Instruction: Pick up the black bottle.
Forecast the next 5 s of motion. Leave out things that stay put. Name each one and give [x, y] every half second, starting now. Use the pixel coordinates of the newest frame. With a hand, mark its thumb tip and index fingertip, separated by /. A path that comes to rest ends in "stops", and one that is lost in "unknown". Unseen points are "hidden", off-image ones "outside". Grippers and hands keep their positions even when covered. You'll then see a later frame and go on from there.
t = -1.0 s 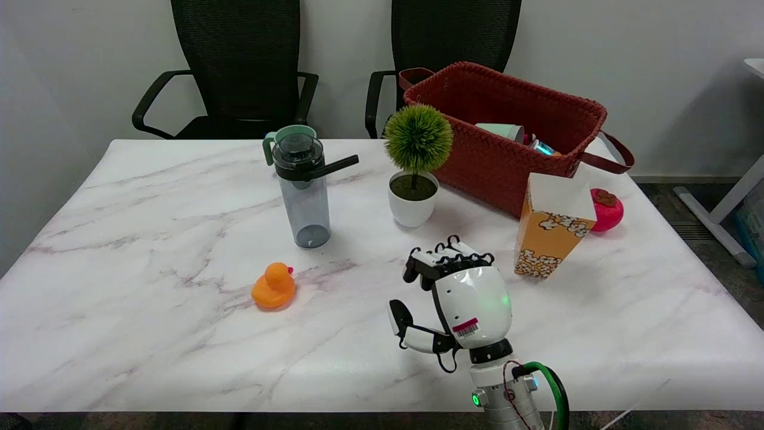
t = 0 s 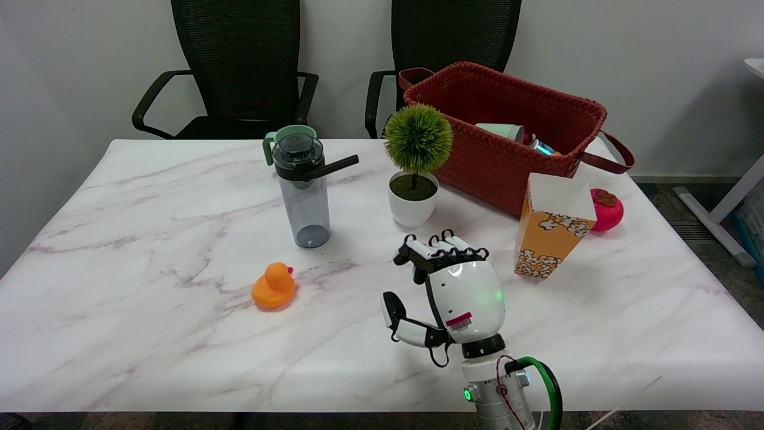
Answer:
white five-fingered robot hand: [388, 294]/[398, 262] [373, 292]/[407, 230] [357, 290]/[417, 198] [341, 275]/[419, 180] [330, 259]/[403, 176] [320, 244]/[387, 171] [311, 253]/[374, 172] [307, 250]/[367, 170] [305, 243]/[363, 169] [298, 235]/[355, 165] [289, 227]/[347, 165]

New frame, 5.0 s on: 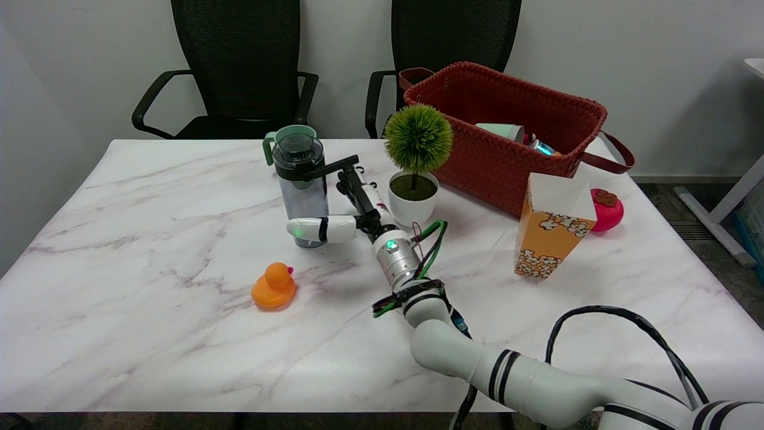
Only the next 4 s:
white five-fingered robot hand: [289, 227]/[346, 165] [283, 222]/[340, 165] [278, 217]/[334, 164] [273, 210]/[328, 163] [262, 211]/[322, 165] [257, 209]/[311, 166] [264, 199]/[299, 169] [269, 189]/[291, 169] [271, 180]/[294, 164]

